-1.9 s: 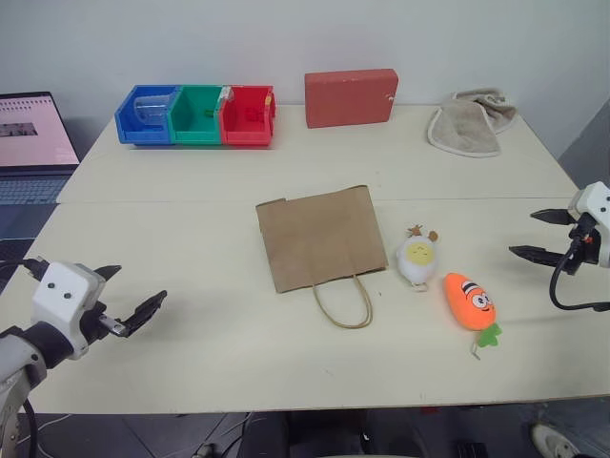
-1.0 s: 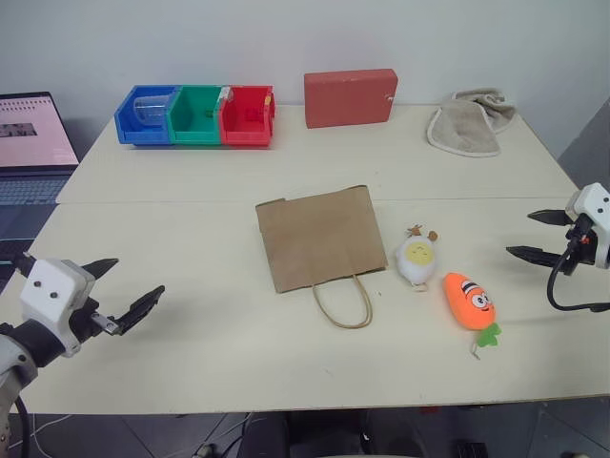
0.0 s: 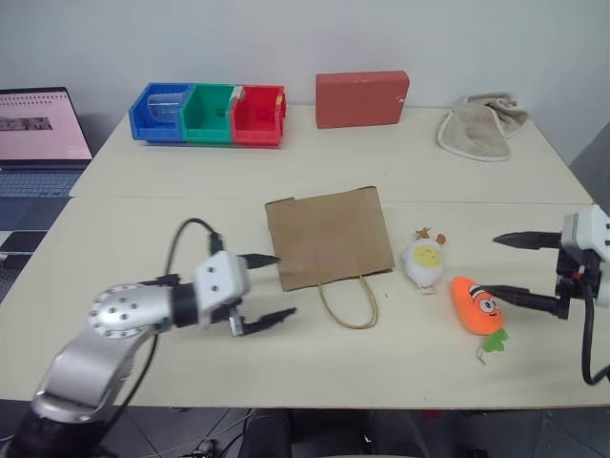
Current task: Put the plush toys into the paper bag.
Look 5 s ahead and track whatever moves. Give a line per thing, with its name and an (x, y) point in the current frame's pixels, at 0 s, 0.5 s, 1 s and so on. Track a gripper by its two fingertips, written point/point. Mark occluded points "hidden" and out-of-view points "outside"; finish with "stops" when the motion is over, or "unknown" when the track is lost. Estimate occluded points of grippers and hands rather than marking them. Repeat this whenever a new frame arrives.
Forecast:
brown paper bag: (330, 239) (331, 239) (333, 239) (334, 239) (332, 229) (336, 222) (337, 220) (338, 217) (332, 206) (331, 211) (337, 219)
left gripper: (280, 260)/(296, 309) (316, 277)/(326, 314) (352, 295)/(356, 319) (364, 297)/(365, 307) (364, 261)/(364, 265) (372, 235)/(372, 239) (372, 223)/(372, 227) (365, 169)/(365, 173) (340, 93)/(340, 96) (350, 119)/(350, 123) (377, 197)/(377, 200)
right gripper: (493, 239)/(476, 287) (477, 256)/(461, 306) (462, 273)/(447, 325) (446, 282)/(430, 333) (410, 289)/(403, 311) (367, 272)/(365, 276) (344, 252)/(342, 256) (344, 255)/(342, 259) (343, 256)/(341, 260) (342, 257)/(340, 260) (351, 256)/(350, 260)

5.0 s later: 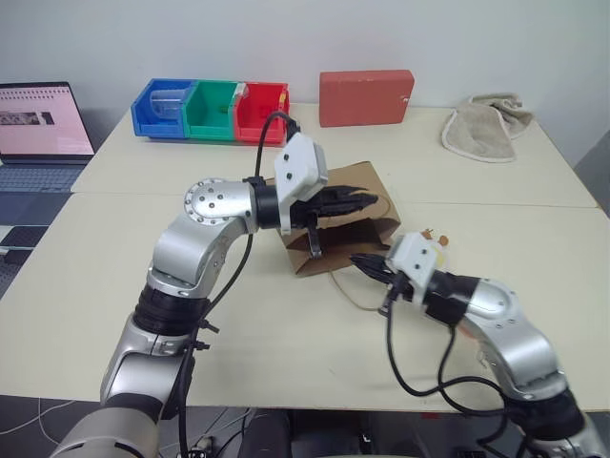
white egg plush toy: (427, 261) (427, 261) (422, 258) (421, 252) (374, 241) (354, 232) stops
orange carrot plush toy: (481, 313) (481, 313) (481, 313) (481, 313) (481, 313) (481, 313) (481, 313) (481, 313) (481, 313) (477, 307) (412, 292)
left gripper: (377, 197)/(377, 200) (393, 209)/(393, 213) (391, 210)/(391, 214) (389, 207)/(389, 211) (390, 203)/(390, 207) (392, 203)/(392, 207) (392, 200)/(392, 204) (391, 198)/(391, 202) (391, 203)/(391, 207) stops
right gripper: (351, 256)/(350, 260) (438, 257)/(424, 289) (426, 260)/(421, 274) (428, 256)/(428, 266) (380, 241)/(380, 253) (359, 235)/(357, 247) (362, 225)/(351, 246) (395, 230)/(383, 276) (480, 271)/(471, 320) (486, 292)/(481, 313) (421, 283)/(418, 295)

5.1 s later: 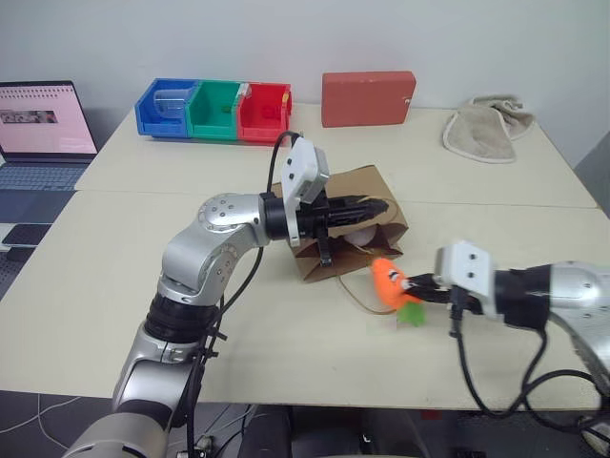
brown paper bag: (342, 222) (343, 222) (342, 222) (339, 222) (340, 222) (341, 222) (341, 223) (340, 223) (365, 211) (371, 223) (367, 228)
white egg plush toy: (356, 230) (360, 231) hidden hidden hidden (356, 232) (357, 232) (359, 232) (378, 224) hidden hidden
orange carrot plush toy: (396, 288) (350, 260) (333, 248) (322, 243) (323, 243) (325, 244) (327, 244) (329, 243) (339, 233) (347, 247) (343, 248)
left gripper: (388, 204)/(388, 208) (390, 200)/(390, 204) (391, 201)/(391, 205) (391, 201)/(391, 204) (390, 201)/(390, 205) (389, 202)/(389, 206) (386, 201)/(386, 204) (380, 196)/(380, 200) (373, 133)/(373, 137) (351, 129)/(355, 139) (316, 156)/(325, 177)
right gripper: (406, 280)/(403, 291) (356, 252)/(353, 263) (339, 238)/(334, 249) (333, 237)/(325, 250) (358, 251)/(344, 272) (383, 265)/(363, 294) (393, 274)/(376, 296) (387, 275)/(383, 282) (429, 232)/(428, 235) (457, 199)/(452, 214) (474, 179)/(461, 211)

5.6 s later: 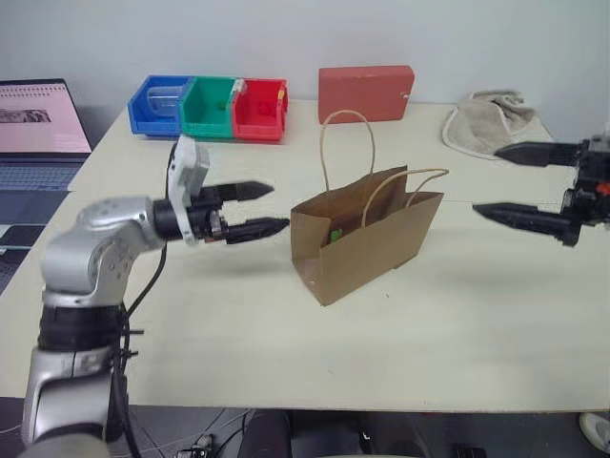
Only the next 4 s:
brown paper bag: (362, 234) (365, 234) (365, 235) (367, 236) (368, 239) (370, 241) (377, 248) (387, 257) (389, 257)
left gripper: (274, 189)/(290, 222) (291, 206)/(308, 239) (305, 211)/(323, 246) (315, 221)/(336, 259) (325, 231)/(345, 260) (332, 238)/(339, 246) (338, 241)/(341, 244) (340, 242)/(344, 251) (320, 236)/(324, 268)
right gripper: (494, 154)/(472, 207) (451, 217)/(447, 277) (434, 241)/(435, 303) (433, 242)/(433, 304) (426, 241)/(422, 301) (417, 237)/(409, 296) (452, 238)/(435, 294) (498, 241)/(473, 295) (497, 241)/(472, 293)

